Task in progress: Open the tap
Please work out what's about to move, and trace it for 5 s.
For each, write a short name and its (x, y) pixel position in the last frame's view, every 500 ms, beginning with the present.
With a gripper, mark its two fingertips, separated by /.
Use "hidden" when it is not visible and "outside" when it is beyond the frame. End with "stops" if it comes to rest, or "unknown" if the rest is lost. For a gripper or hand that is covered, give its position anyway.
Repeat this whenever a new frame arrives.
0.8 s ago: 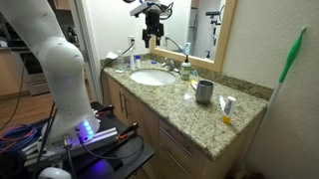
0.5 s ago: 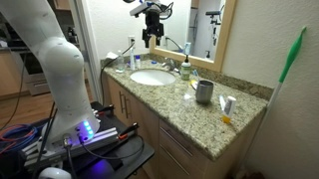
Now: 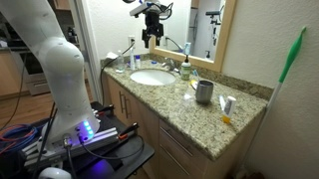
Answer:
gripper: (158, 46)/(148, 48) (152, 47)/(144, 47) (152, 48)/(144, 47) (153, 43)/(145, 42) (154, 44)/(146, 43) (160, 49)/(154, 46) (161, 51)/(155, 48) (168, 56)/(162, 53) (169, 57)/(163, 54) (170, 62)/(165, 59) (170, 60)/(168, 59)

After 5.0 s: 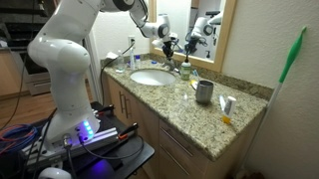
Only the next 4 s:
gripper: (170, 60)/(168, 59) (170, 59)/(168, 58) (169, 46)/(168, 44) (167, 43)/(164, 40) (168, 52)/(163, 49) (168, 54)/(163, 50) (169, 58)/(164, 54) (168, 59)/(166, 57) (168, 58)/(166, 57)

